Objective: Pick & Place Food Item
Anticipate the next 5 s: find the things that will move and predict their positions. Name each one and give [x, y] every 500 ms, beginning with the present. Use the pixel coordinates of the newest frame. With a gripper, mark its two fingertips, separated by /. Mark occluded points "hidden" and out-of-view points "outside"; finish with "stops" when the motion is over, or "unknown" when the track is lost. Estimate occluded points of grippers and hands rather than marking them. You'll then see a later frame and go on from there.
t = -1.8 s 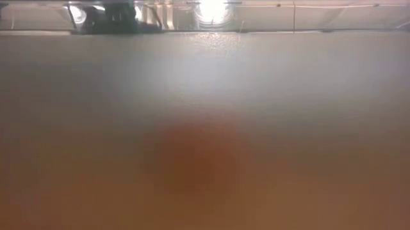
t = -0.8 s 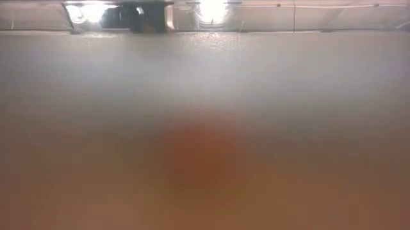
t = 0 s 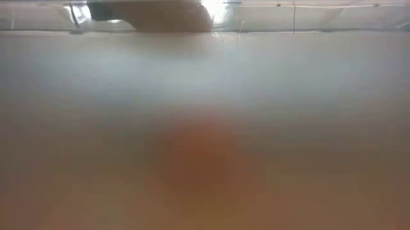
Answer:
golden brown bread: [163, 13] [175, 72] [170, 121] [154, 164] [150, 172] stops
left gripper: [125, 11]/[170, 3] [118, 19]/[161, 12] [112, 21]/[154, 20] [107, 20]/[150, 26] [93, 23]/[133, 25] [77, 28]/[114, 23] [78, 34]/[99, 31] [26, 64]/[64, 64] [13, 70]/[54, 67] outside outside

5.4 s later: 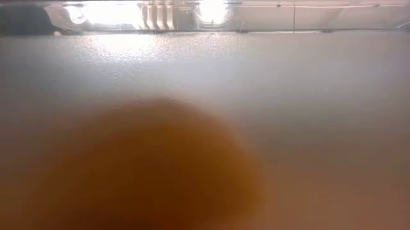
golden brown bread: [149, 172] [149, 172] [149, 172] [149, 172] [149, 172] [149, 172] [149, 172] [149, 172] [131, 173] [99, 170] [97, 170]
left gripper: outside outside outside outside outside [122, 38]/[147, 29] [105, 76]/[145, 66] [83, 98]/[135, 89] [78, 61]/[119, 52] [74, 34]/[117, 24] [97, 33]/[114, 17]

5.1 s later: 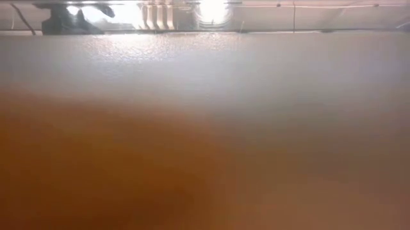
left gripper: [101, 33]/[113, 15] [80, 23]/[97, 9] [67, 18]/[86, 5] outside outside outside outside outside outside outside outside

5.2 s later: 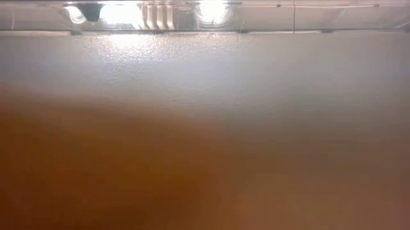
right gripper: outside outside outside outside outside outside [217, 15]/[257, 25] [211, 42]/[250, 42] [202, 80]/[237, 80] [199, 104]/[234, 104] [199, 112]/[238, 112]

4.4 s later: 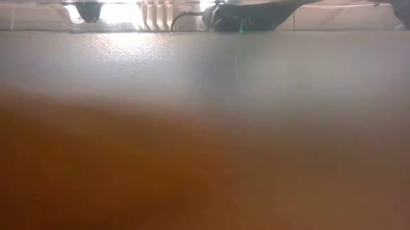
right gripper: [199, 102]/[234, 102] [199, 112]/[237, 112] [200, 115]/[240, 115] [206, 122]/[245, 122] [209, 124]/[248, 124] [211, 127]/[250, 127] [211, 128]/[250, 128] [214, 128]/[249, 128] [217, 128]/[247, 128] stops

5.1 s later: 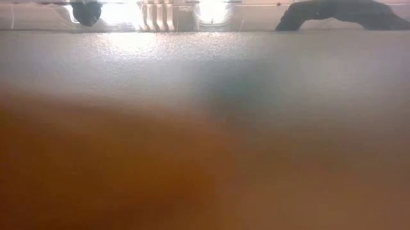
dark green food item: hidden hidden hidden hidden [256, 8] [258, 11] [256, 40] [280, 103] [319, 145] [295, 153] [309, 155]
right gripper: [218, 128]/[247, 128] [215, 122]/[245, 122] [211, 97]/[242, 97] [215, 63]/[247, 63] [247, 10]/[279, 13] [249, 13]/[282, 17] [247, 38]/[284, 41] [259, 95]/[302, 99] [291, 130]/[341, 136] [259, 125]/[314, 131] [266, 35]/[317, 38]

